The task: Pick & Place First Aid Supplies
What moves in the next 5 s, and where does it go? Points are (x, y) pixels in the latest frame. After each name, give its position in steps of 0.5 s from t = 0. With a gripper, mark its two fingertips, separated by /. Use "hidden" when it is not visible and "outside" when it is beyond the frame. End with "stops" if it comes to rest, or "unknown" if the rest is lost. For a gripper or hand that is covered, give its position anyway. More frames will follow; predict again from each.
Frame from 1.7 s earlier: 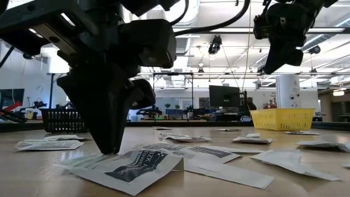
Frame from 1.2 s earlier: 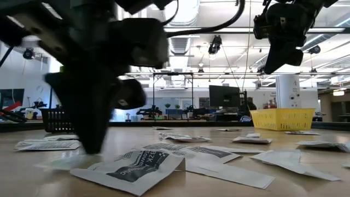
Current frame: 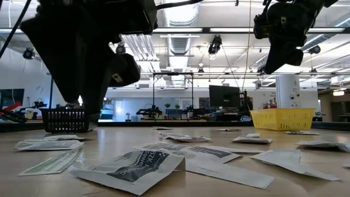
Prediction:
green-printed bandage packet: (54, 163) (54, 163) (53, 163) (51, 164) (50, 164) (56, 154) (67, 135) (78, 116) (80, 108) (79, 102) (79, 97)
robot's left gripper: (91, 109)/(74, 99) (89, 112)/(67, 101) (90, 150)/(68, 149) (78, 158)/(52, 158) (59, 182)/(21, 191) outside outside (71, 117)/(71, 117) (101, 71)/(101, 71) (83, 75)/(83, 75) (75, 91)/(75, 91)

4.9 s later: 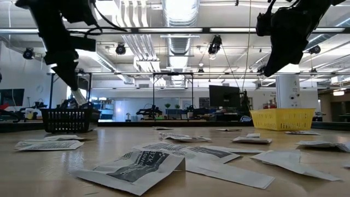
robot's left gripper: (75, 89)/(75, 89) (74, 102)/(74, 102) (75, 107)/(75, 107) (77, 101)/(77, 104) (96, 80)/(97, 81) (117, 70)/(115, 69) (123, 51)/(118, 46) (109, 61)/(104, 56) (101, 57)/(94, 50) stops
robot's right gripper: (266, 76)/(266, 77) (256, 81)/(257, 82) (254, 75)/(255, 76) (257, 75)/(257, 77) (280, 54)/(278, 62) (327, 39)/(326, 49) (347, 56)/(348, 65) (322, 8)/(309, 30) outside/(330, 64) outside/(339, 106) outside/(344, 141)

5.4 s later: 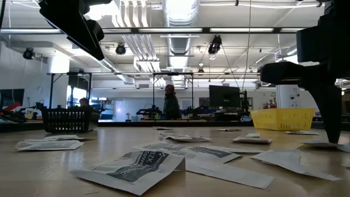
white wipe packet: (324, 145) (326, 144) (296, 81) (250, 34) (254, 54) (266, 85) hidden hidden hidden hidden hidden
robot's left gripper: (101, 58)/(95, 50) (101, 58)/(95, 50) (101, 58)/(94, 51) (97, 66)/(90, 60) (96, 68)/(89, 62) (96, 68)/(89, 62) (96, 68)/(89, 62) (96, 68)/(89, 62) (96, 68)/(90, 62) (90, 72)/(89, 63) (61, 93)/(67, 85)
robot's right gripper: outside/(344, 155) outside (320, 87)/(319, 87) (254, 39)/(254, 39) (255, 57)/(256, 57) (270, 89)/(270, 89) (274, 100)/(274, 100) (283, 111)/(284, 111) (281, 103)/(284, 103) (278, 84)/(281, 86) (267, 70)/(269, 73)

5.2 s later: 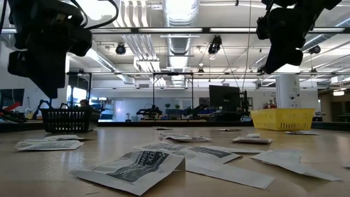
robot's left gripper: (54, 96)/(61, 87) (64, 71)/(72, 57) (92, 28)/(96, 11) (126, 11)/outside (112, 40)/(114, 30) (86, 81)/(89, 77) (64, 116)/(70, 115) (67, 133)/(75, 132) (69, 131)/(76, 130) (56, 127)/(63, 127) (50, 141)/(57, 141)

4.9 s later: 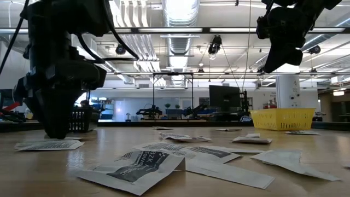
white wipe packet: (65, 138) (65, 138) (58, 138) (74, 111) (98, 67) (123, 57) (152, 57) (162, 60) (166, 56) (171, 45) (176, 34)
robot's left gripper: (53, 139)/(60, 139) (50, 140)/(57, 140) (49, 138)/(50, 138) (69, 107)/(69, 107) (95, 64)/(95, 64) (120, 54)/(120, 54) (147, 56)/(147, 56) (158, 60)/(158, 60) (159, 56)/(159, 56) (164, 48)/(164, 48) (171, 33)/(171, 33)
robot's right gripper: (266, 70)/(267, 72) (265, 69)/(266, 72) (264, 69)/(265, 72) (265, 69)/(265, 71) (264, 69)/(265, 72) (260, 68)/(260, 70) (232, 47)/(232, 50) (199, 50)/(199, 52) (183, 44)/(185, 46) (180, 39)/(184, 45) (179, 32)/(182, 37)

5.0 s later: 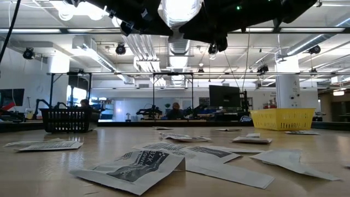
white wipe packet: (176, 34) (173, 75) (170, 116) (176, 132) stops
robot's left gripper: (171, 33)/(171, 33) (171, 33)/(171, 33) (166, 44)/(168, 43) (160, 53)/(163, 53) (145, 75)/(146, 76) (128, 89)/(128, 89) (119, 91)/(118, 92) (113, 86)/(112, 86) stops
robot's right gripper: (179, 32)/(182, 37) (180, 36)/(180, 36) (188, 54)/(188, 54) (189, 57)/(190, 57) (200, 62)/(201, 63) (213, 60)/(213, 60) (226, 81)/(222, 79) (232, 105)/(229, 102) (224, 119)/(222, 117) (233, 122)/(227, 120) (238, 131)/(232, 128)

